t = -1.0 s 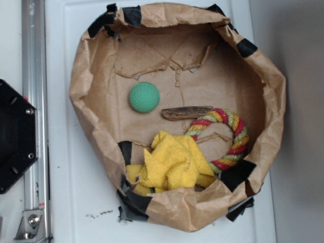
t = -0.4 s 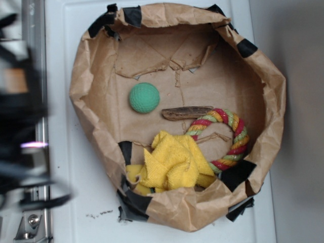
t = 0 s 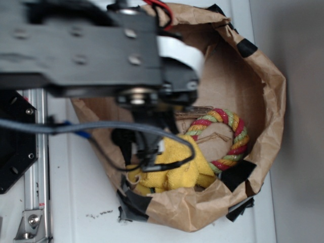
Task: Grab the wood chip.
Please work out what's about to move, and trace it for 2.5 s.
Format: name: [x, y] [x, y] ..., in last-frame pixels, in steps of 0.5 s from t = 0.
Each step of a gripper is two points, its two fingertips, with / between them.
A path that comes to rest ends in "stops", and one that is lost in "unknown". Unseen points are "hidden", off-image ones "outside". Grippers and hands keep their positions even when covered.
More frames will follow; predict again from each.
black robot gripper: [165, 112]/[165, 63] [174, 117]/[174, 72] [183, 122]/[184, 81] [188, 120]/[190, 91] [194, 99]/[196, 87] [193, 91]/[195, 79]

